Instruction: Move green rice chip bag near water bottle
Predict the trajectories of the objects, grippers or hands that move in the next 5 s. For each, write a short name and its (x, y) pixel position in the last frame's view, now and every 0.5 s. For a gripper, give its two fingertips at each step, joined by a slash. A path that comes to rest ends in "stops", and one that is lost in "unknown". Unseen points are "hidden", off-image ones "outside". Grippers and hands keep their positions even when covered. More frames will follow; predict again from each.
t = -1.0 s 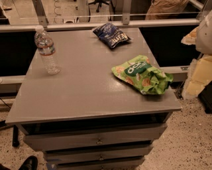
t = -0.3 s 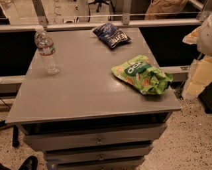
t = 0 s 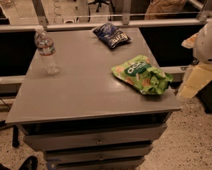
green rice chip bag: (143, 75) (143, 75) (143, 75) (139, 71) (136, 67) (129, 63) (118, 58) (114, 57) (104, 50) (91, 46) (84, 48)
robot gripper with yellow fingers: (180, 99)/(182, 44) (161, 93)/(171, 46) (149, 89)/(163, 51) (144, 84)/(154, 57) (140, 79)/(146, 63) (133, 74)/(136, 65) (120, 69)/(123, 61) (116, 67)/(119, 59) (104, 60)/(107, 53) (89, 54)/(92, 48) (80, 53)/(83, 47)

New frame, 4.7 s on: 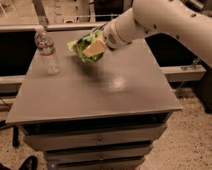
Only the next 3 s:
green rice chip bag: (87, 46) (83, 49) (78, 52) (74, 53) (75, 54) (77, 54) (78, 54)
robot gripper with yellow fingers: (85, 53)/(87, 47) (78, 53)/(80, 47) (72, 54)/(75, 48) (69, 56)/(72, 49) (70, 58)/(73, 48) (69, 62)/(76, 46) (68, 66)/(79, 44)

